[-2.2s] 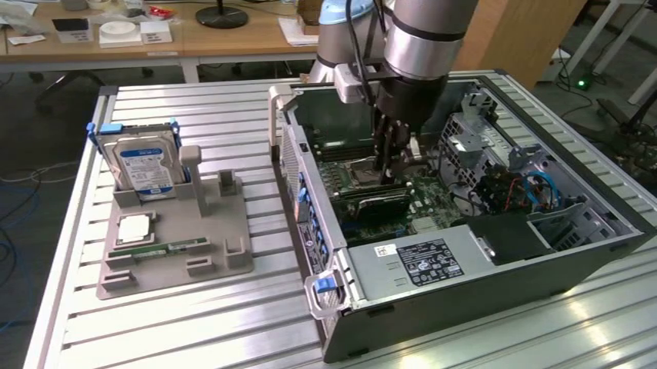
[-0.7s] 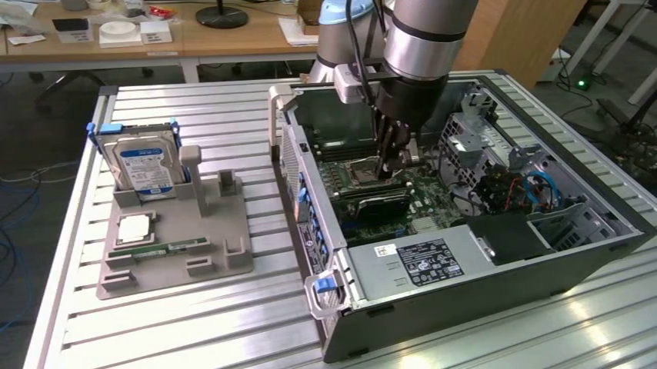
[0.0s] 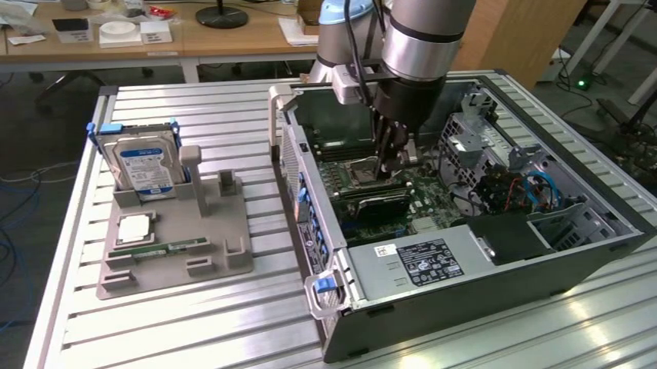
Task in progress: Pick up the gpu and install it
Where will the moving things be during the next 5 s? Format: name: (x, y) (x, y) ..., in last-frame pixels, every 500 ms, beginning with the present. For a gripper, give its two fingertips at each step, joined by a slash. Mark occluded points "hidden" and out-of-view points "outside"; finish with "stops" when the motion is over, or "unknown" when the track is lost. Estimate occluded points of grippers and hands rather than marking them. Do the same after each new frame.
gripper: (381, 177)/(382, 177) (376, 179)/(376, 179) (372, 182)/(372, 182) (365, 183)/(365, 183) (355, 184)/(355, 185) (347, 186)/(348, 186) (339, 187)/(339, 188) (334, 190)/(334, 190) (330, 191)/(330, 192) (328, 193)/(328, 193) (327, 196)/(327, 197)

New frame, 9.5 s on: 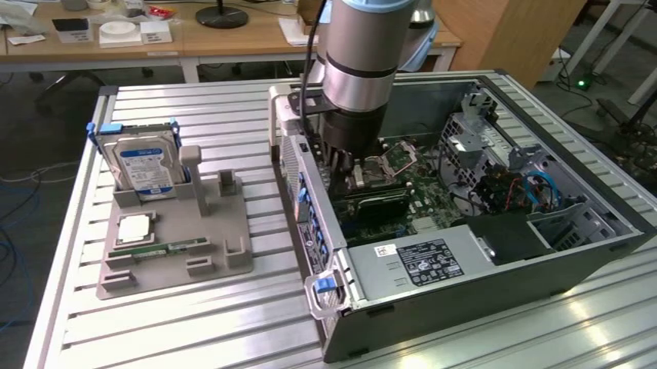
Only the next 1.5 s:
gripper: (335, 198)/(335, 198) (340, 196)/(340, 197) (348, 195)/(348, 195) (351, 195)/(351, 195)

